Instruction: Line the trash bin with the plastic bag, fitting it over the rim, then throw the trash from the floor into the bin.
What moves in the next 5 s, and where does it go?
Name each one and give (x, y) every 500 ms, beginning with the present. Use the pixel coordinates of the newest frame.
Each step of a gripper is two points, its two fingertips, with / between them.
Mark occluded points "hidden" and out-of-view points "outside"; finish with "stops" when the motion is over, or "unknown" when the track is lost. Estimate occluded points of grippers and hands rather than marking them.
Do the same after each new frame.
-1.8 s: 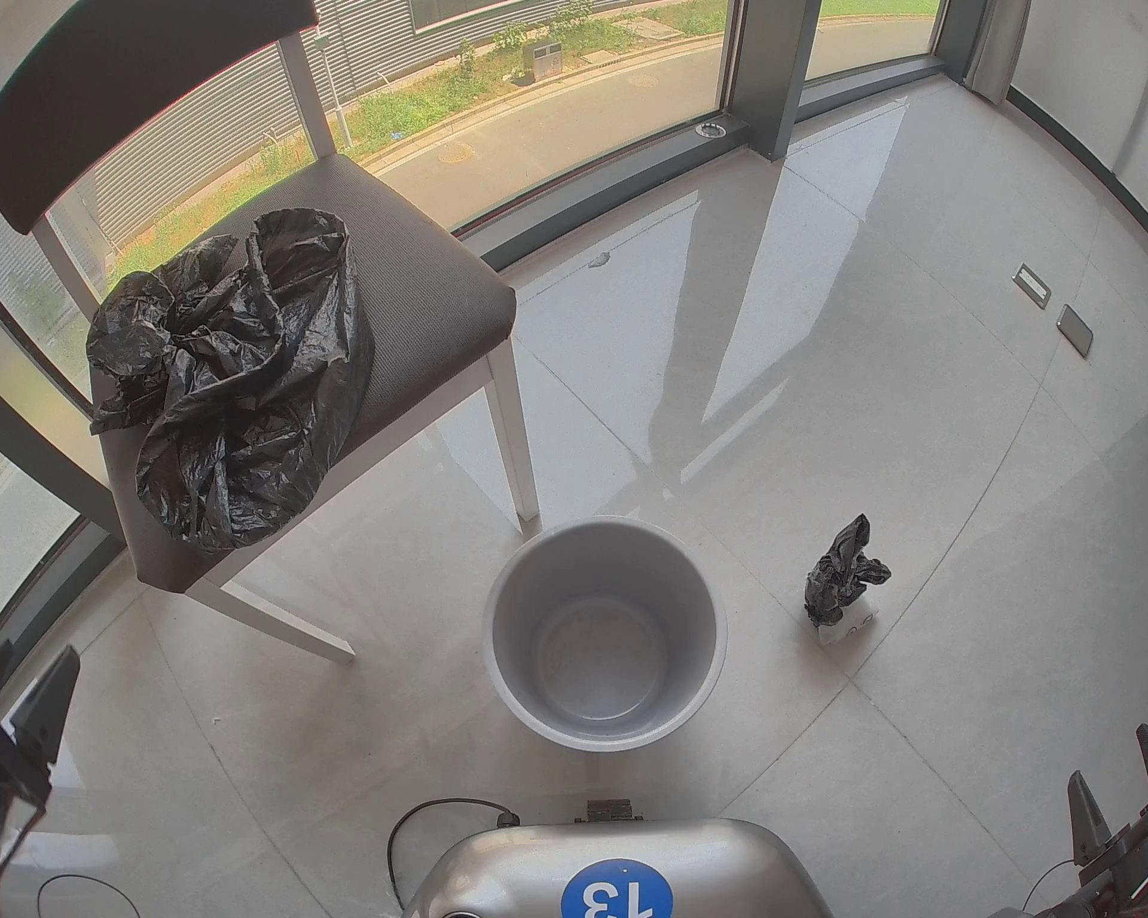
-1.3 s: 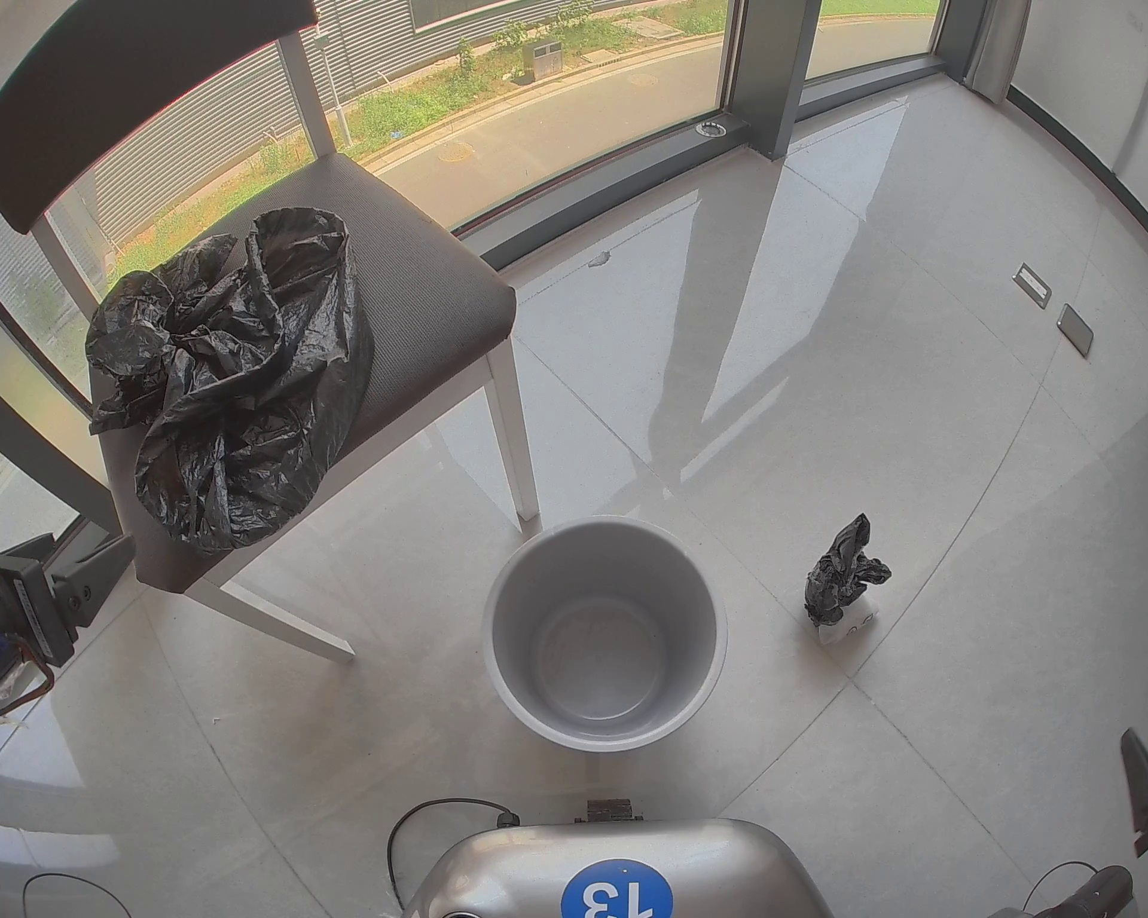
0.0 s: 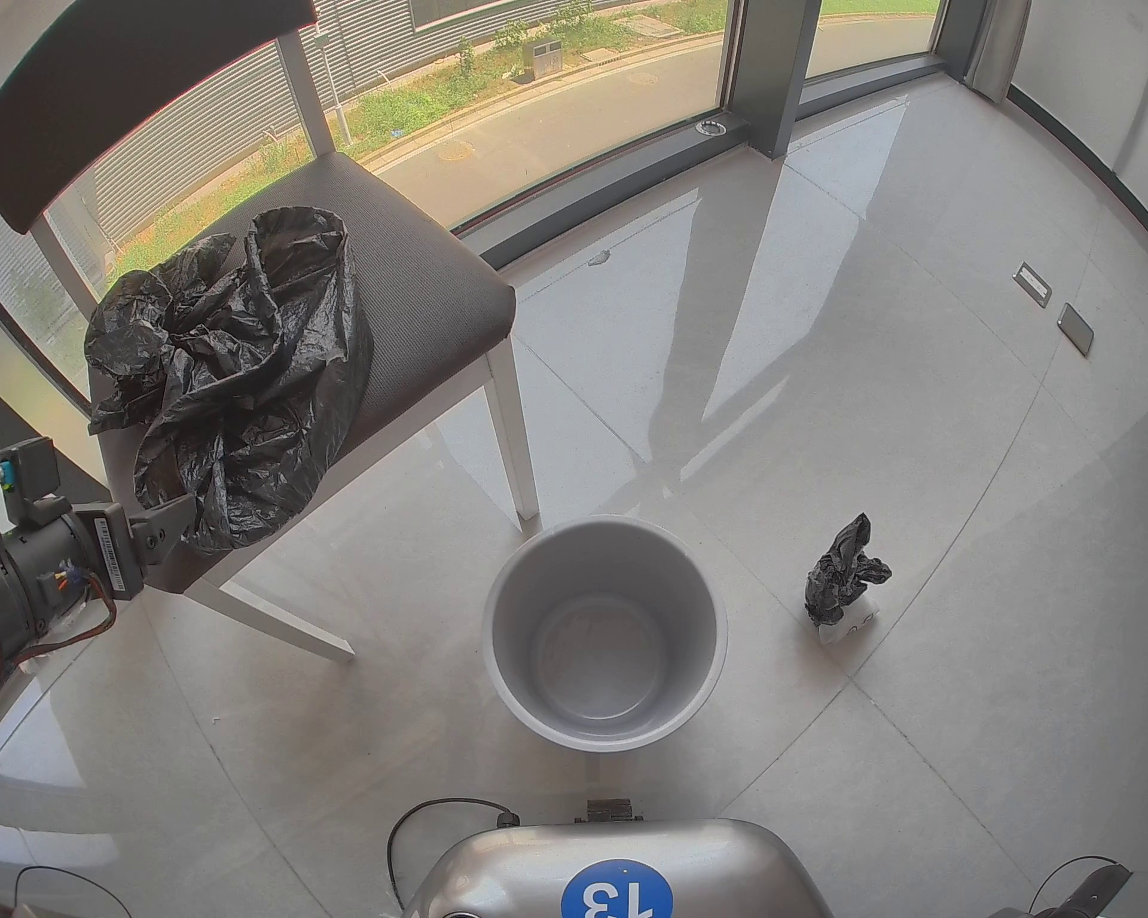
black plastic bag: (237, 368) (237, 368) (234, 365) (301, 365) (442, 387) (494, 394) (546, 359) (589, 302) (628, 242) (646, 251) (616, 238)
robot's left gripper: (100, 506)/(189, 503) (115, 474)/(203, 463) (162, 469)/(167, 468) (224, 408)/(229, 408) (381, 351)/(387, 352) (475, 286)/(482, 286) (531, 207)/(539, 206) (602, 31)/(611, 27) outside outside outside
robot's right gripper: outside outside outside outside (1058, 547)/(1078, 480) (956, 505)/(984, 462) (843, 607)/(884, 541) (776, 570)/(828, 517) (767, 432)/(823, 409) (713, 408)/(773, 390) (622, 366)/(690, 355)

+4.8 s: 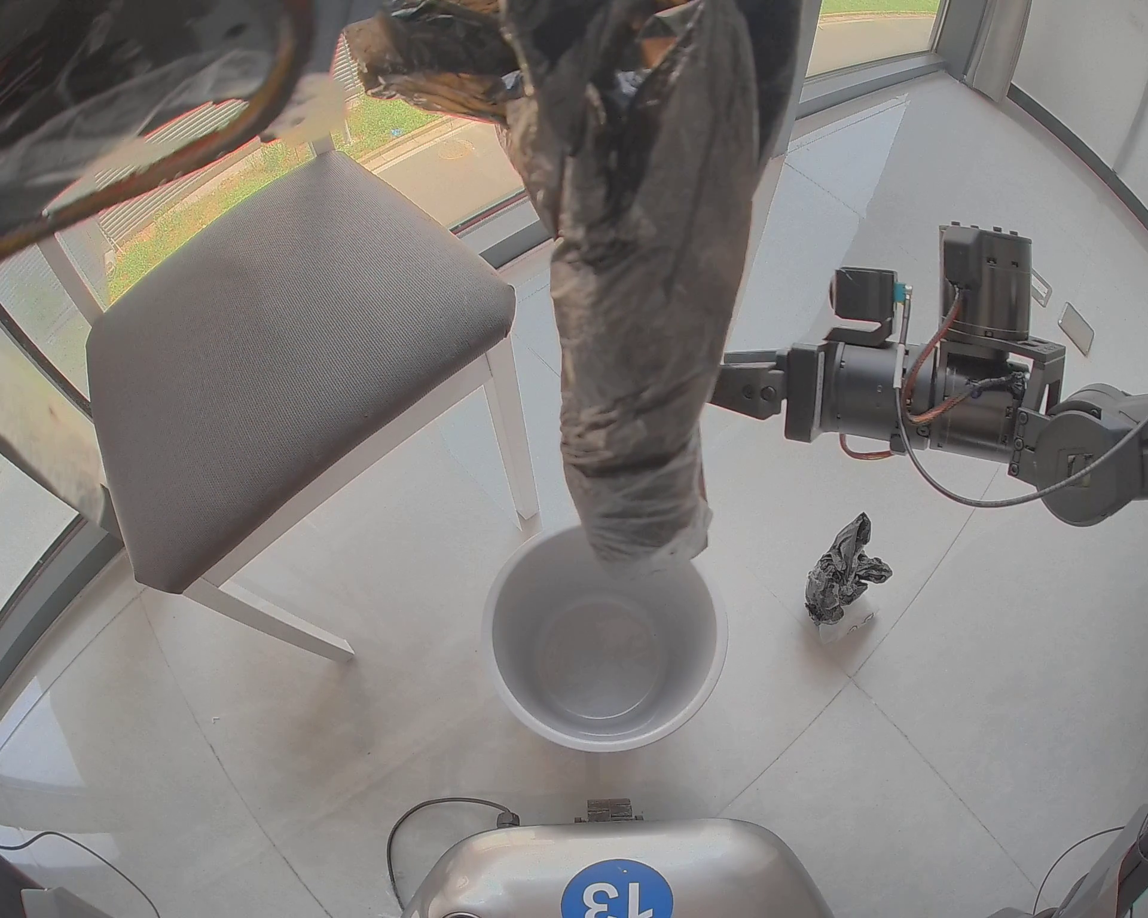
black plastic bag: (624, 229) (603, 251) (570, 260) (590, 227) (604, 200) (591, 196) (607, 278) (660, 506) (685, 684) (672, 730) (629, 729)
robot's left gripper: outside outside outside outside outside outside outside (627, 398)/(637, 399) (568, 649)/(575, 650) (582, 703)/(588, 704) (562, 695)/(568, 695)
robot's right gripper: (658, 372)/(723, 359) (614, 367)/(682, 355) (643, 400)/(709, 379) (661, 426)/(724, 400) (615, 346)/(683, 341) (577, 302)/(642, 311) (633, 341)/(637, 341) (777, 586)/(779, 584) (804, 704)/(807, 701) (784, 752)/(787, 749) (696, 764)/(700, 761)

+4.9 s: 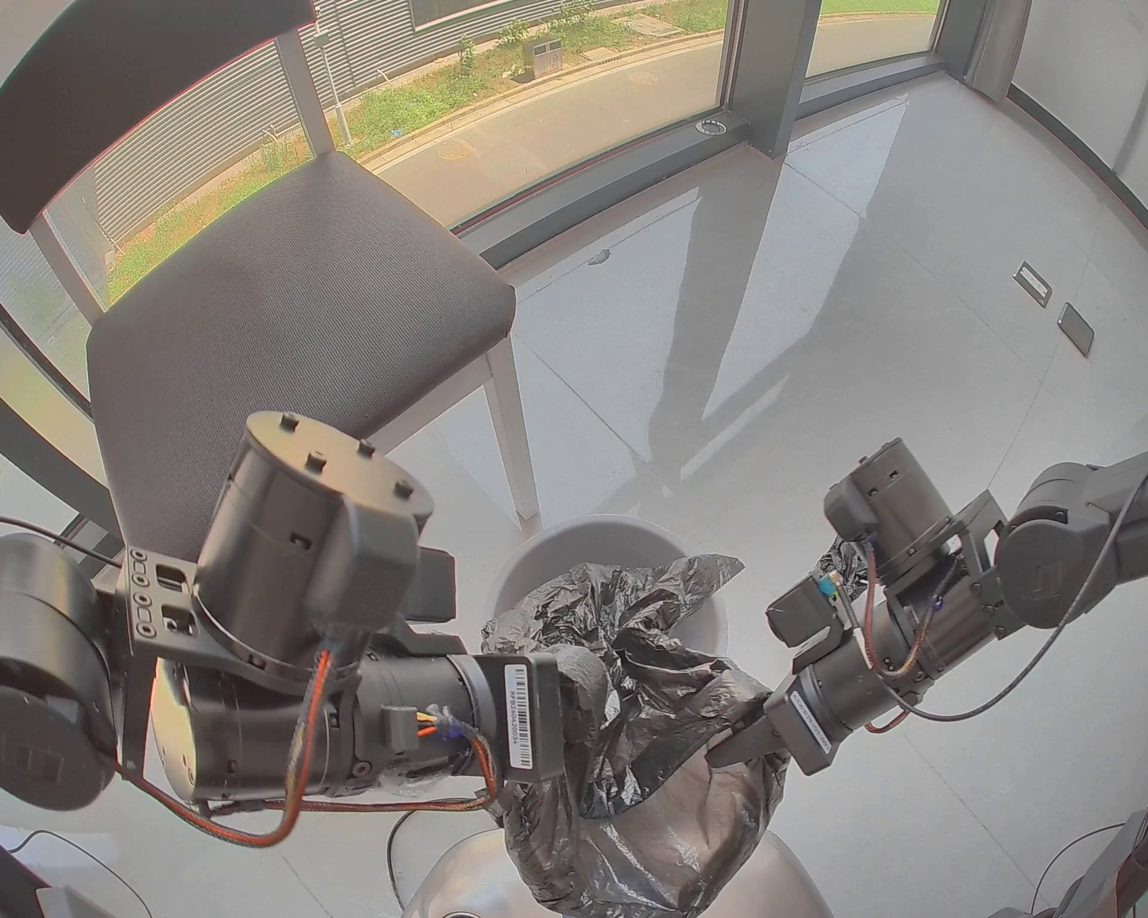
black plastic bag: (631, 726) (619, 739) (657, 703) (639, 667) (626, 633) (631, 617) (627, 601) (624, 584) (618, 590) (626, 586) (629, 579)
robot's left gripper: (565, 697)/(571, 697) (584, 654)/(591, 653) (610, 590)/(615, 589) (545, 557)/(550, 556) (496, 554)/(501, 553) (470, 526)/(475, 525) (463, 527)/(468, 526) (449, 543)/(454, 543) (454, 536)/(458, 535) (485, 488)/(489, 487) (472, 472)/(476, 471)
robot's right gripper: (710, 758)/(713, 755) (675, 780)/(679, 777) (725, 712)/(727, 710) (693, 652)/(696, 652) (712, 579)/(714, 579) (726, 568)/(729, 568) (745, 559)/(748, 559) (757, 559)/(760, 560) (725, 558)/(774, 564) (703, 531)/(757, 533) (695, 523)/(751, 522)

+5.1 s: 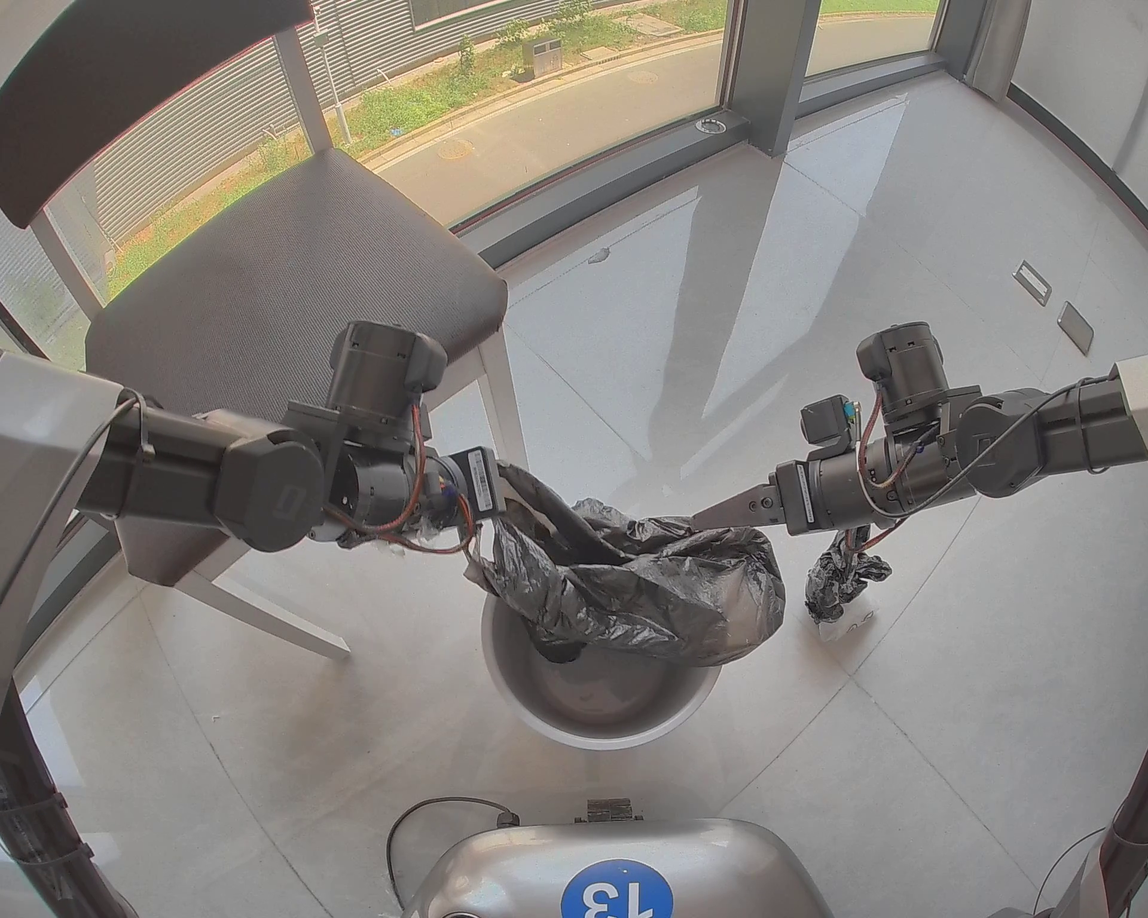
black plastic bag: (630, 577) (626, 590) (622, 603) (617, 608) (615, 608) stops
robot's left gripper: (473, 495)/(477, 494) (470, 538)/(474, 538) (409, 574)/(505, 561) (412, 538)/(518, 527) (427, 488)/(538, 473) (420, 460)/(535, 443) stops
robot's right gripper: (695, 523)/(750, 522) (695, 521)/(751, 520) (679, 529)/(735, 521) (660, 595)/(703, 532) (715, 562)/(759, 481) (706, 544)/(752, 467) (676, 552)/(723, 473) (677, 539)/(693, 513) (690, 531)/(692, 527) (666, 506)/(669, 503) (674, 497)/(676, 493)

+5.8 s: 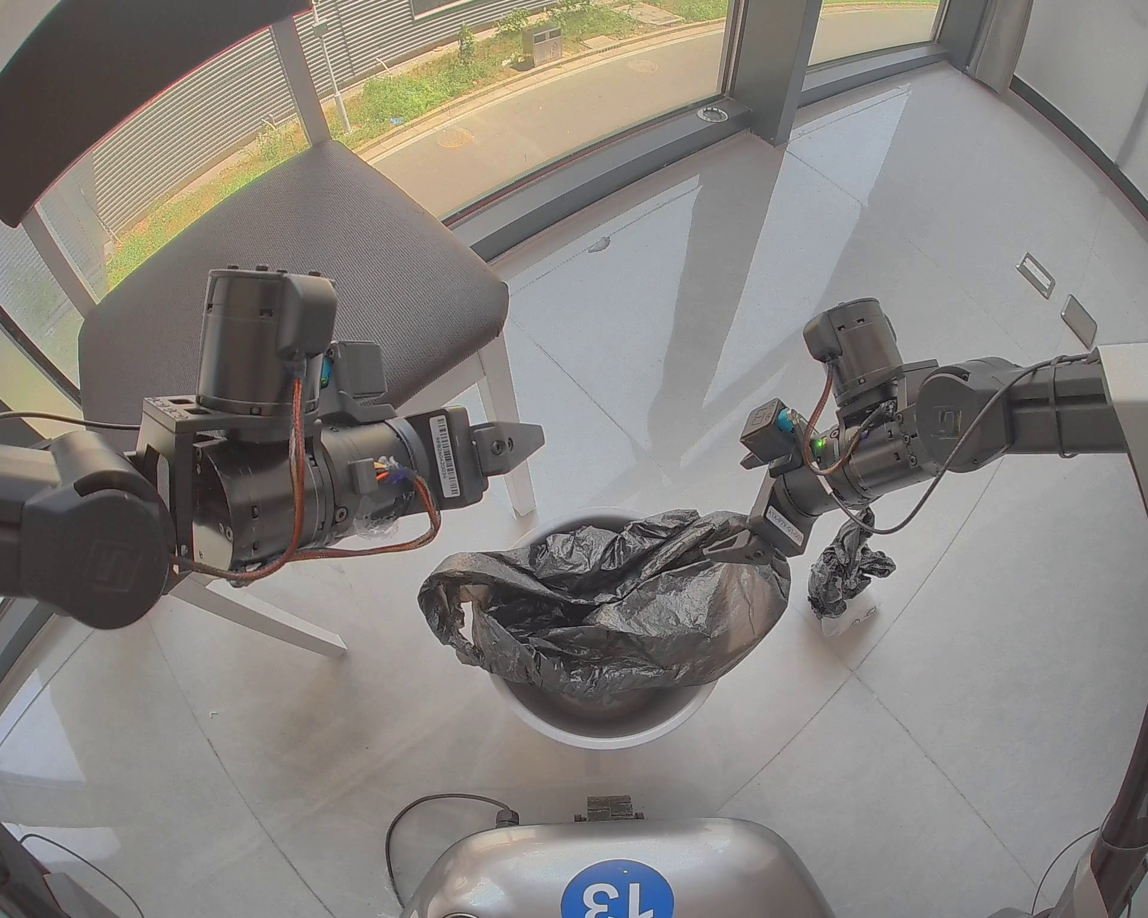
black plastic bag: (608, 604) (608, 604) (609, 601) (610, 590) (613, 577) (610, 577) (610, 577) (610, 577) (610, 577) (605, 584) (596, 598)
robot's left gripper: (424, 455)/(538, 436) (427, 441)/(540, 419) (431, 432)/(544, 409) (432, 431)/(546, 409) (432, 433)/(545, 410) (433, 429)/(545, 406) (432, 437)/(545, 415) (462, 437)/(575, 418) (473, 437)/(586, 418) stops
robot's right gripper: (708, 549)/(745, 467) (697, 557)/(733, 479) (687, 538)/(723, 466) (701, 505)/(703, 502) (707, 475)/(709, 472) (692, 493)/(726, 444) (696, 510)/(742, 431) (664, 637)/(694, 529) (655, 704)/(679, 599) (643, 681)/(649, 654) (629, 685)/(630, 681)

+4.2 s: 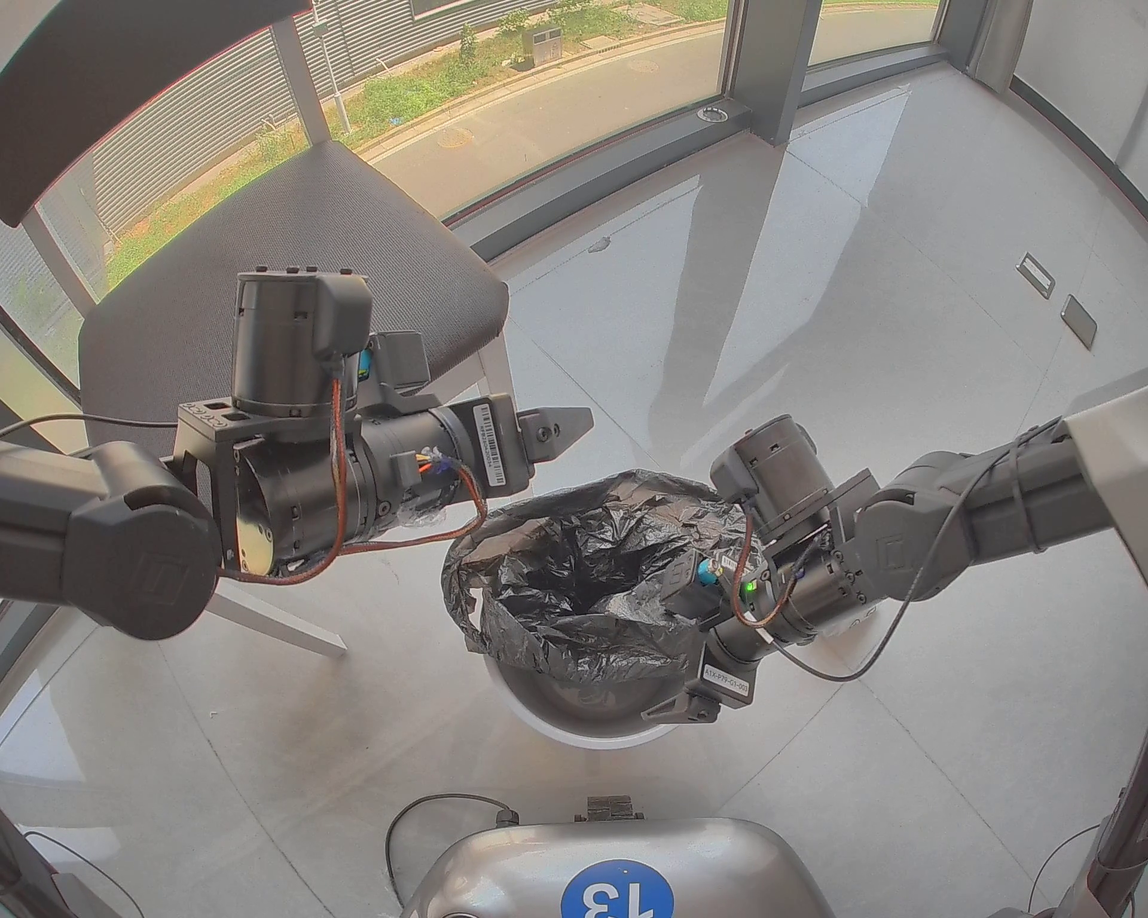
black plastic bag: (610, 577) (602, 589) (593, 604) (592, 610) (592, 610) (592, 610) (592, 610) (592, 608) (579, 617) stops
robot's left gripper: (475, 437)/(588, 417) (477, 435)/(592, 417) (476, 433)/(590, 413) (467, 434)/(582, 414) (468, 431)/(583, 410) (468, 432)/(582, 412) (472, 432)/(587, 412) (474, 436)/(588, 417) (478, 432)/(592, 413) (476, 435)/(590, 415) (472, 507)/(587, 514)
robot's right gripper: (647, 712)/(670, 613) (642, 672)/(642, 668) (617, 720)/(618, 715) (592, 760)/(592, 756) (595, 767)/(612, 656) (597, 697)/(623, 593) (600, 686)/(626, 591) (597, 683)/(609, 639) (568, 692)/(569, 688) (541, 747)/(543, 732) (548, 737)/(575, 630)

